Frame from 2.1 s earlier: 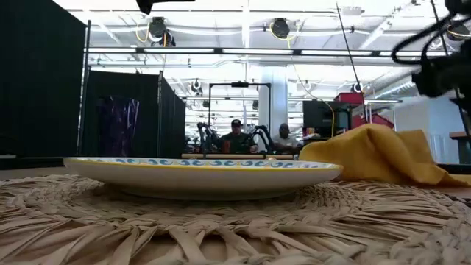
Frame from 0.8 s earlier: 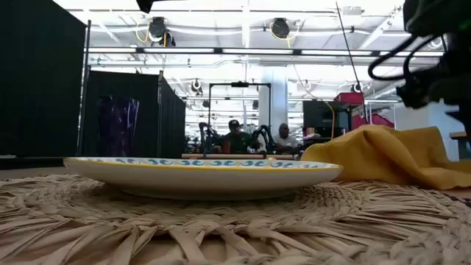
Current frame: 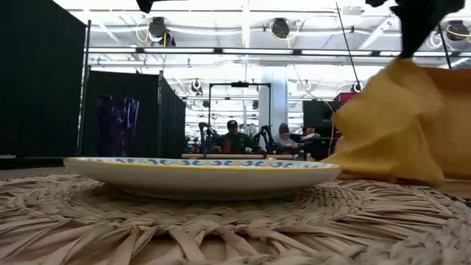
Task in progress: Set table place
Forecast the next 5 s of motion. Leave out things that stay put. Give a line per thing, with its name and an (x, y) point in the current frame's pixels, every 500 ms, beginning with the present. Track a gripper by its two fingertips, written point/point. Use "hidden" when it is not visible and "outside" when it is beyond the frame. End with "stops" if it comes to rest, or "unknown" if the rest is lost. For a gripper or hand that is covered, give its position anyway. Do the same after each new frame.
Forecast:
yellow cloth napkin: (408, 125) (340, 124) (331, 123) (328, 120) (295, 103) (318, 108) (283, 95) (306, 101) (376, 138) (378, 142) (378, 164)
left gripper: (194, 0)/(193, 0) (194, 0)/(193, 0) (195, 2)/(194, 0) (195, 3)/(195, 0) (195, 4)/(195, 1) (194, 2)/(194, 0) (194, 3)/(194, 0) (195, 5)/(196, 2) (218, 11)/(218, 10) (263, 63)/(266, 58) (282, 112)/(285, 108)
right gripper: (402, 60)/(407, 60) (316, 45)/(320, 46) (317, 47)/(320, 49) (327, 44)/(330, 46) (312, 20)/(315, 23) (313, 13)/(316, 16) (279, 0)/(283, 0) (329, 11)/(333, 12) (371, 55)/(375, 61) (378, 43)/(384, 55) (379, 16)/(382, 38)

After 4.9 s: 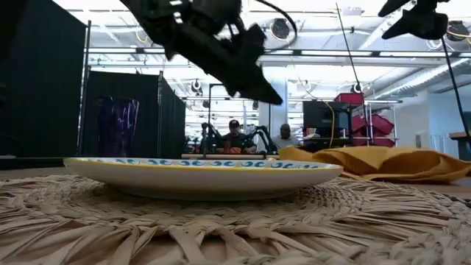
yellow cloth napkin: (378, 163) (378, 164) (378, 164) (378, 164) (378, 164) (373, 161) (364, 157) (298, 137) (248, 129) stops
left gripper: (280, 105)/(283, 101) (294, 140)/(297, 136) (295, 138)/(297, 135) (290, 139)/(295, 136) (289, 148)/(294, 144) (291, 140)/(295, 136) (295, 118)/(298, 115) (279, 71)/(282, 68) (260, 56)/(264, 53) (255, 60)/(258, 57) (254, 55)/(257, 52)
right gripper: (378, 15)/(382, 38) (380, 16)/(382, 38) (382, 20)/(384, 41) (382, 21)/(384, 42) (383, 21)/(384, 42) (382, 21)/(384, 42) (381, 21)/(383, 41) (372, 22)/(376, 42) (339, 43)/(347, 58) (306, 63)/(317, 74) (282, 75)/(295, 84)

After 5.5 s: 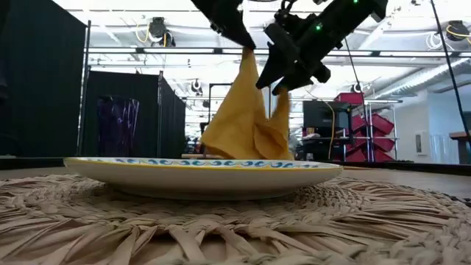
yellow cloth napkin: (247, 125) (247, 127) (247, 129) (247, 130) (254, 133) (259, 134) (259, 133) (269, 142) (294, 163) stops
left gripper: (252, 50)/(256, 47) (247, 51)/(251, 48) (241, 53)/(245, 50) (239, 53)/(243, 50) (238, 55)/(241, 52) (237, 55)/(241, 52) (237, 54)/(241, 51) (232, 57)/(235, 54) (221, 64)/(224, 61) (217, 65)/(221, 62) (214, 67)/(218, 63)
right gripper: (258, 88)/(273, 93) (281, 120)/(293, 124) (305, 152)/(313, 154) (315, 166)/(321, 168) (351, 174)/(356, 174) (372, 171)/(377, 171) (362, 155)/(367, 155) (314, 134)/(322, 133) (286, 127)/(299, 129) (292, 136)/(310, 139) (298, 146)/(322, 149)

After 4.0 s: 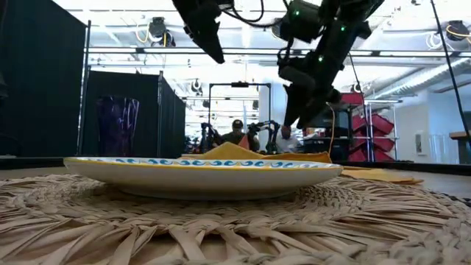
yellow cloth napkin: (294, 163) (294, 163) (294, 163) (294, 163) (295, 163) (295, 163) (296, 163) (294, 162) (303, 157) (313, 151) (302, 146)
left gripper: (221, 64)/(224, 61) (217, 65)/(221, 62) (214, 67)/(218, 63) (210, 68)/(214, 64) (193, 59)/(196, 54) (176, 50)/(178, 44) (158, 40)/(160, 34) (155, 41)/(157, 33) (154, 38)/(155, 29) stops
right gripper: (286, 127)/(299, 129) (292, 136)/(310, 139) (298, 146)/(322, 149) (305, 155)/(333, 160) (304, 157)/(334, 162) (304, 159)/(334, 164) (304, 161)/(334, 166) (316, 155)/(327, 158) (337, 137)/(342, 140) (350, 117)/(356, 120) (323, 104)/(327, 108)

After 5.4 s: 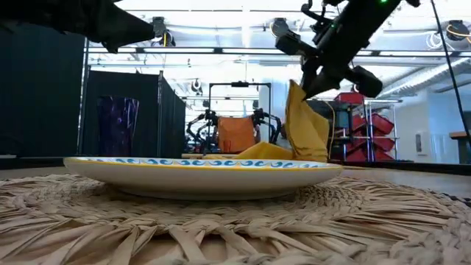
yellow cloth napkin: (293, 141) (329, 146) (347, 157) (355, 164) (354, 164) (358, 166) (368, 170) stops
left gripper: (154, 38)/(154, 28) (153, 39)/(154, 30) (153, 40)/(154, 31) (153, 40)/(154, 31) (153, 41)/(154, 32) (153, 43)/(155, 34) (153, 43)/(155, 35) (153, 44)/(155, 35) stops
right gripper: (301, 94)/(305, 99) (367, 102)/(373, 105) (413, 132)/(426, 133) (424, 148)/(445, 144) (398, 147)/(420, 142) (392, 167)/(411, 167) (385, 151)/(400, 151) (336, 131)/(353, 133) (306, 139)/(321, 144) (309, 160)/(315, 162) (306, 162)/(314, 164)

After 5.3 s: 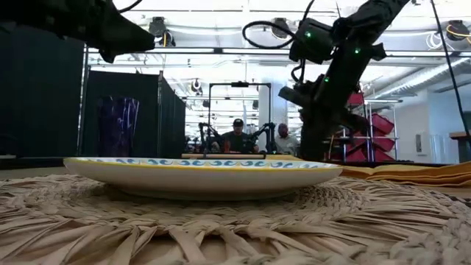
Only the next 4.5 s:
yellow cloth napkin: (366, 172) (366, 172) (365, 172) (365, 172) (365, 172) (365, 172) (365, 172) (365, 172) (365, 172) (357, 165)
left gripper: (153, 48)/(155, 39) (176, 55)/(179, 45) (199, 62)/(204, 51) (213, 83)/(222, 73) (220, 114)/(235, 106) (227, 144)/(249, 138) (216, 160)/(236, 153) (227, 163)/(252, 158) (244, 163)/(254, 159) (275, 129)/(280, 126)
right gripper: (305, 163)/(313, 165) (308, 163)/(316, 165) (311, 163)/(318, 165) (318, 134)/(325, 138) (329, 85)/(334, 92) (339, 36)/(343, 47) (340, 35)/(343, 46) (341, 38)/(344, 48) (345, 41)/(348, 51) (346, 44)/(349, 53)

